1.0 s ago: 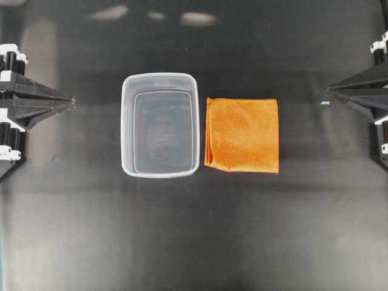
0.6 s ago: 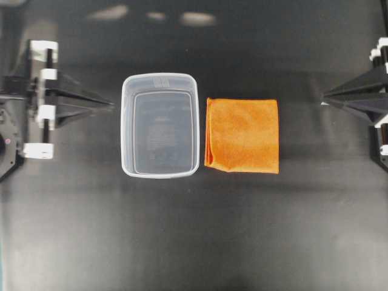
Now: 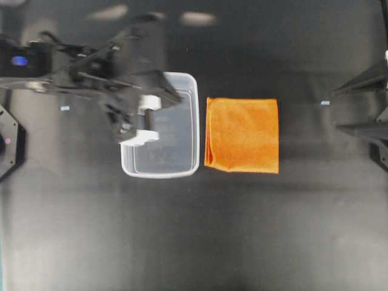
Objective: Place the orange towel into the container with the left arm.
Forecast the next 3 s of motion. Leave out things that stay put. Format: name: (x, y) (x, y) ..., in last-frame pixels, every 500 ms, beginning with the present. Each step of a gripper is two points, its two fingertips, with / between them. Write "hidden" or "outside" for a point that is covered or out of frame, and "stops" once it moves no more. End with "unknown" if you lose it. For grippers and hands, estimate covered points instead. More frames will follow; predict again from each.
orange towel: (242, 135) (242, 135) (242, 135) (242, 136) (243, 136) (245, 128) (185, 118)
robot's left gripper: (177, 96)/(178, 102) (223, 84)/(225, 128) (254, 98)/(253, 139) (245, 117)/(242, 153) (244, 131)/(243, 147) (251, 123)/(250, 129) (186, 107)/(185, 113)
robot's right gripper: (341, 127)/(337, 85) (348, 130)/(342, 85) (348, 129)/(343, 84) (350, 128)/(344, 83) (352, 127)/(346, 83) (359, 127)/(352, 82) (360, 127)/(353, 82)

